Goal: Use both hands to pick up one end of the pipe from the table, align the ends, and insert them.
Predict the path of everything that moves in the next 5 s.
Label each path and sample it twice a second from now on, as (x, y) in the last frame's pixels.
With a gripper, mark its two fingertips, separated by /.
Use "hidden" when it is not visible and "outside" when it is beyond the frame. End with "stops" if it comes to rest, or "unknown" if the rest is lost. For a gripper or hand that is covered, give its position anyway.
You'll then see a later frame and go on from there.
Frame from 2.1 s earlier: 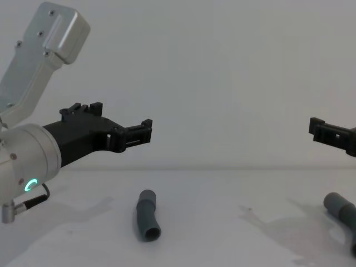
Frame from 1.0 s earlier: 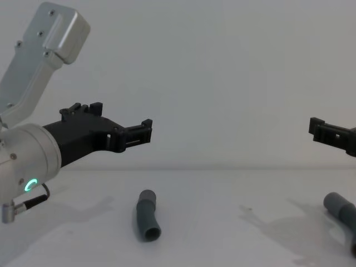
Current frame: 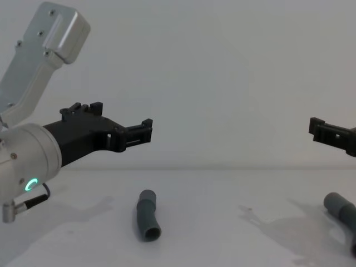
left gripper: (98, 110)/(148, 130) (105, 118)/(154, 133) (107, 137)/(154, 149) (109, 156)/(154, 165) (117, 156)/(164, 165) (121, 171)/(167, 178) (119, 187)/(166, 193) (118, 188)/(165, 195) (118, 189)/(165, 196) stops
right gripper: (314, 127)/(355, 112) (314, 127)/(355, 112) (314, 127)/(355, 112) (314, 127)/(355, 112) (314, 127)/(355, 112) (314, 127)/(355, 112) (314, 127)/(355, 112) (314, 127)/(355, 112) (314, 127)/(355, 112) (322, 137)/(355, 124) (335, 152)/(355, 142)

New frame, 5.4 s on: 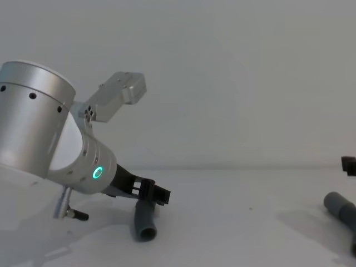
left gripper: (120, 191)/(166, 198) (120, 191)/(166, 198) (120, 191)/(166, 198) (120, 191)/(166, 198) (120, 191)/(166, 198) (120, 191)/(166, 198) (120, 191)/(166, 198) (120, 191)/(166, 198) (121, 190)/(169, 196) (125, 191)/(173, 196) (128, 193)/(177, 197)
right gripper: (345, 165)/(355, 157) (335, 171)/(355, 164) (325, 177)/(355, 172) (323, 193)/(355, 188) (323, 207)/(355, 202) (322, 214)/(355, 208) (328, 215)/(355, 210) (334, 214)/(354, 210) stops

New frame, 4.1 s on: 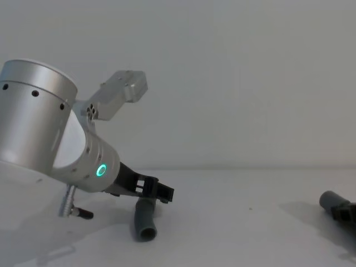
gray hose with white connector: (145, 215) (145, 215) (145, 215) (145, 215) (145, 215) (151, 215) (152, 215) (155, 202) (166, 168) (179, 134) (193, 107)
gray hose with wide socket: (348, 216) (348, 216) (348, 216) (348, 216) (348, 216) (348, 216) (348, 216) (348, 216) (347, 208) (344, 189) (338, 158)
left gripper: (122, 190)/(169, 196) (125, 191)/(174, 196) (129, 193)/(178, 197) (133, 200)/(184, 201) (135, 202)/(184, 204) (146, 203)/(174, 203) (150, 203)/(171, 203) (154, 189)/(173, 191) (167, 155)/(185, 159) (183, 121)/(199, 128) (201, 93)/(214, 106)
right gripper: (335, 214)/(353, 210) (335, 214)/(353, 210) (335, 214)/(353, 210) (335, 214)/(353, 210) (335, 214)/(353, 210) (335, 214)/(353, 210) (335, 214)/(353, 210) (335, 214)/(353, 210) (334, 205)/(352, 200) (329, 187)/(347, 179) (321, 157)/(338, 144)

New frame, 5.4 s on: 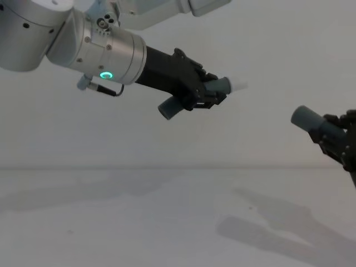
gray hose with white connector: (200, 95) (204, 97) (204, 98) (199, 87) (212, 60) (214, 61) (211, 60) (209, 59) stops
gray hose with wide socket: (332, 135) (323, 116) (319, 109) (319, 111) (316, 109) (323, 86) (337, 75) (341, 65) (334, 59) (321, 60) (314, 57)
left gripper: (213, 79)/(222, 97) (224, 83)/(225, 105) (227, 86)/(221, 110) (225, 78)/(215, 103) (238, 48)/(231, 76) (237, 45)/(234, 75) (234, 44)/(231, 74) (233, 43)/(230, 73) stops
right gripper: (313, 136)/(328, 119) (303, 119)/(314, 98) (299, 116)/(306, 92) (301, 122)/(302, 96) (298, 121)/(298, 95) (304, 96)/(305, 71) (319, 86)/(320, 60) (323, 78)/(325, 51) (315, 72)/(317, 44) (302, 73)/(304, 45) (295, 70)/(298, 42)

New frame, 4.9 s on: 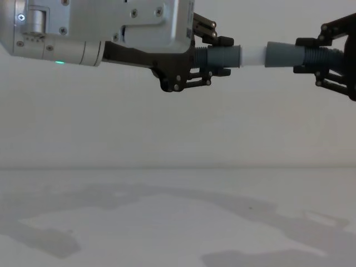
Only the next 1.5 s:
gray hose with wide socket: (315, 57) (311, 57) (309, 60) (307, 61)
right gripper: (296, 70)/(298, 42) (293, 70)/(295, 42) (290, 72)/(292, 45) (289, 73)/(291, 46)

